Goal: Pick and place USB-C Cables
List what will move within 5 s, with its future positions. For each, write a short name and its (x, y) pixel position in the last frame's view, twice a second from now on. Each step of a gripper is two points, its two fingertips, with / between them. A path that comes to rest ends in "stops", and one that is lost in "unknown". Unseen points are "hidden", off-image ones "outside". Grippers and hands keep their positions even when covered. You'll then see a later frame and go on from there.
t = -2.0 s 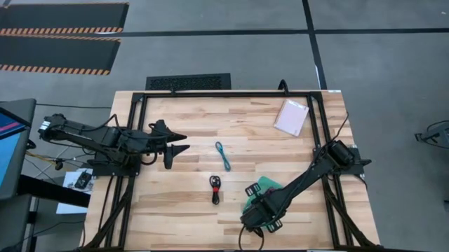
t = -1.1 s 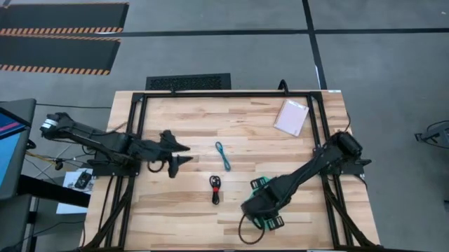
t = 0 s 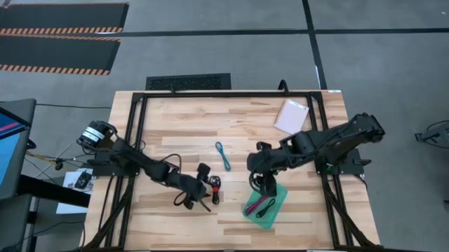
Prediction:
black cable with red tie: (215, 190) (215, 190) (215, 190) (215, 190) (214, 188) (207, 180) (193, 163) (195, 148) (199, 139) (192, 137) (191, 135)
robot's left gripper: (215, 187)/(211, 195) (216, 187)/(209, 194) (217, 189)/(210, 195) (218, 191)/(211, 196) (213, 192)/(212, 193) (207, 181)/(206, 181) (195, 162)/(195, 163) (202, 146)/(202, 147) (203, 134)/(203, 135) (195, 132)/(195, 133) (195, 131)/(195, 132)
robot's right gripper: (251, 181)/(250, 171) (252, 190)/(251, 179) (252, 192)/(252, 181) (251, 191)/(250, 180) (252, 190)/(250, 180) (260, 181)/(258, 171) (283, 139)/(284, 131) (269, 134)/(269, 126) (244, 132)/(243, 124) (218, 138)/(219, 128) (201, 143)/(202, 132)

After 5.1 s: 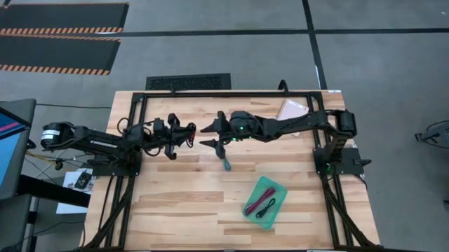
black cable with red tie: (191, 135) (194, 136) (206, 138) (206, 138) (204, 139) (204, 137) (204, 133) (201, 130) stops
robot's left gripper: (194, 130)/(194, 131) (197, 131)/(197, 132) (209, 134)/(209, 135) (208, 132)/(208, 134) (207, 132)/(207, 134) (208, 132)/(208, 133) (208, 129)/(208, 130) (200, 122)/(199, 123) stops
robot's right gripper: (199, 143)/(200, 132) (198, 145)/(198, 133) (196, 147)/(197, 136) (198, 148)/(199, 137) (198, 151)/(199, 140) (199, 149)/(200, 141) (203, 147)/(203, 146) (212, 150)/(214, 141) (204, 144)/(208, 131) (201, 139)/(205, 126) (201, 144)/(204, 130)

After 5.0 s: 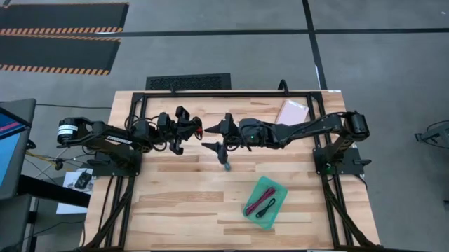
black cable with red tie: (198, 129) (200, 131) (203, 131) (204, 131) (219, 136) (249, 159) (256, 195) (261, 202) hidden hidden hidden
robot's left gripper: (200, 123)/(200, 124) (203, 125)/(203, 126) (206, 128)/(206, 129) (207, 128)/(207, 129) (212, 133)/(211, 139) (213, 148)/(211, 155) (213, 147)/(212, 154) (212, 145)/(212, 152) (212, 144)/(212, 151) (210, 147)/(211, 153) (215, 147)/(216, 157)
robot's right gripper: (201, 143)/(204, 130) (201, 142)/(204, 129) (201, 139)/(205, 128) (204, 135)/(204, 134) (219, 133)/(219, 132) (255, 162)/(255, 162) (267, 195)/(267, 194) (273, 195)/(272, 193) (278, 196)/(276, 194) (278, 199)/(275, 194) (273, 200)/(268, 190)

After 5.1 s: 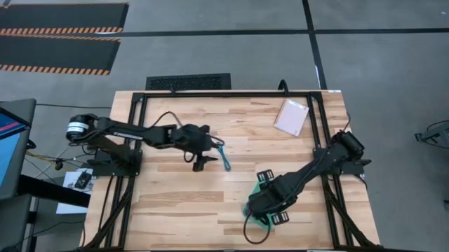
coiled blue cable: (223, 156) (223, 157) (221, 158) (216, 158) (208, 155) (196, 148) (203, 149) (207, 149) (208, 149) (210, 149) (228, 157)
robot's left gripper: (219, 148)/(217, 159) (226, 153)/(222, 162) (221, 158)/(220, 161) (221, 162)/(221, 162) (204, 151)/(204, 152) (198, 149)/(198, 149) (206, 149)/(206, 149) (210, 149)/(210, 149) (210, 146)/(210, 146) (210, 147)/(210, 148) (212, 157)/(210, 166)
robot's right gripper: (271, 203)/(267, 192) (278, 219)/(277, 207) (274, 222)/(274, 210) (265, 212)/(267, 201) (275, 159)/(280, 147) (266, 156)/(268, 146) (234, 143)/(235, 132) (210, 150)/(209, 137) (207, 146)/(206, 135) (206, 143)/(206, 143) (222, 145)/(222, 145)

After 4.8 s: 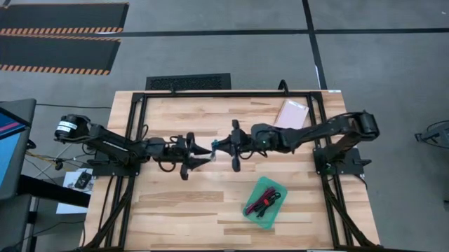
coiled blue cable: (214, 150) (248, 167) (259, 194) hidden hidden hidden hidden hidden hidden hidden (261, 200)
robot's left gripper: (211, 153)/(211, 159) (210, 162)/(209, 170) (210, 161)/(210, 169) (210, 159)/(210, 167) (210, 158)/(210, 166) (210, 158)/(210, 166) (210, 158)/(210, 166) (210, 158)/(210, 166) (210, 158)/(210, 166) (212, 156)/(211, 163) (192, 135)/(187, 144)
robot's right gripper: (211, 145)/(212, 145) (243, 164)/(243, 164) (254, 192)/(254, 192) (257, 193)/(257, 193) (259, 197)/(259, 197) (261, 199)/(261, 198) (259, 199)/(258, 197) (259, 201)/(258, 199) (258, 203)/(256, 198) (258, 200)/(256, 192) (272, 158)/(272, 151)

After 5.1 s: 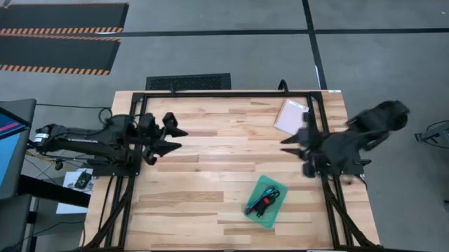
robot's left gripper: (187, 134)/(182, 144) (183, 140)/(179, 150) (186, 145)/(183, 154) (183, 147)/(180, 156) (183, 152)/(180, 161) (183, 162)/(180, 171) (180, 146)/(179, 155) (177, 150)/(175, 160) stops
robot's right gripper: (279, 152)/(280, 145) (296, 149)/(294, 141) (296, 153)/(294, 147) (303, 153)/(300, 147) (291, 161)/(288, 156) (289, 163)/(287, 157) (289, 163)/(287, 158) (285, 166)/(283, 160) (280, 158)/(279, 152) (278, 150)/(278, 144) (278, 149)/(278, 144)

